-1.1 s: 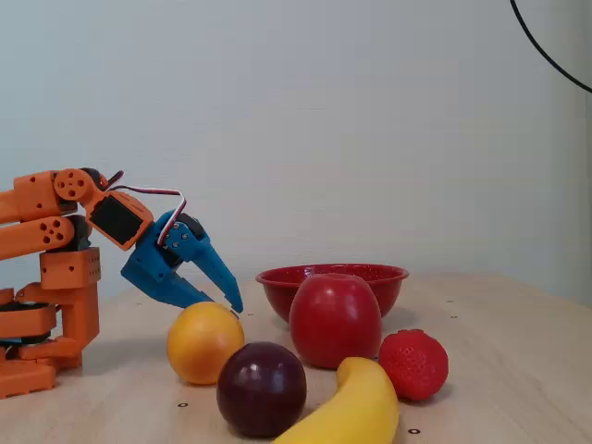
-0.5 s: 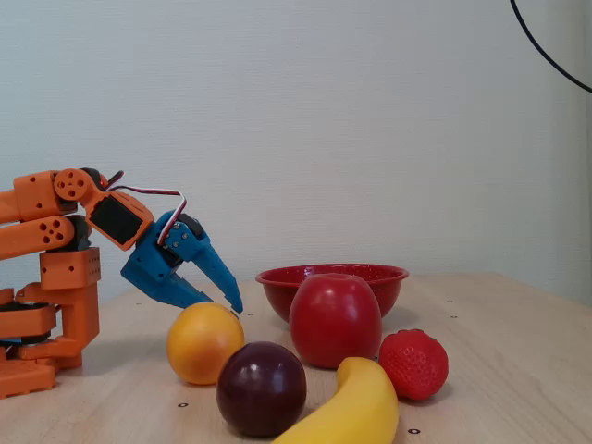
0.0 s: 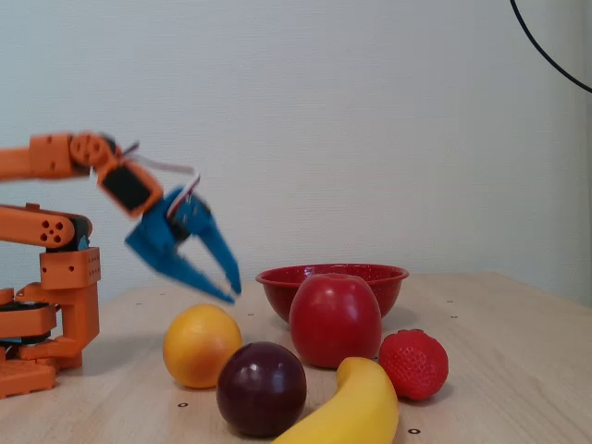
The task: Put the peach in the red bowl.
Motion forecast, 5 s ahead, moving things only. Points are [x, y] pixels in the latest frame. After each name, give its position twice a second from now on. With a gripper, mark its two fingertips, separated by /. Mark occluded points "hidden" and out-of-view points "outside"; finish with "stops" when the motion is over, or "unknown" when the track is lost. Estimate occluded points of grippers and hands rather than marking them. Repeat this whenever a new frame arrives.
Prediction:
yellow-orange peach: [203, 346] [203, 346] [203, 346] [203, 346] [203, 346] [203, 346] [203, 346] [203, 346] [203, 346] [213, 307] [257, 213]
blue robot gripper: [232, 302]/[239, 293] [191, 275]/[256, 248] [162, 288]/[266, 253] [158, 323]/[271, 286] [159, 361]/[275, 321] [161, 384]/[275, 343] [164, 385]/[269, 344] [168, 382]/[260, 344] [165, 376]/[256, 344] [176, 336]/[262, 308] [228, 242]/[298, 216]

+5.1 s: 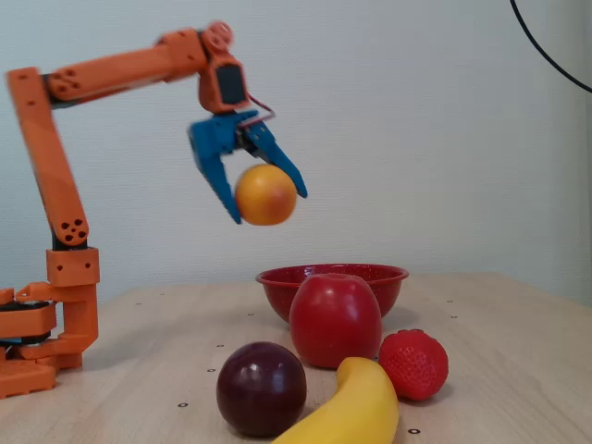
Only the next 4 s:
yellow-orange peach: [265, 194] [299, 235] [333, 276] [340, 293] [330, 294] [319, 296] [313, 296] [309, 295] [305, 294]
blue robot gripper: [239, 223]/[305, 197] [266, 249]/[331, 221] [293, 275]/[357, 244] [286, 285]/[337, 257] [255, 283]/[287, 263] [223, 282]/[237, 269] [217, 290]/[222, 281] [226, 306]/[231, 296] [236, 321]/[240, 312]

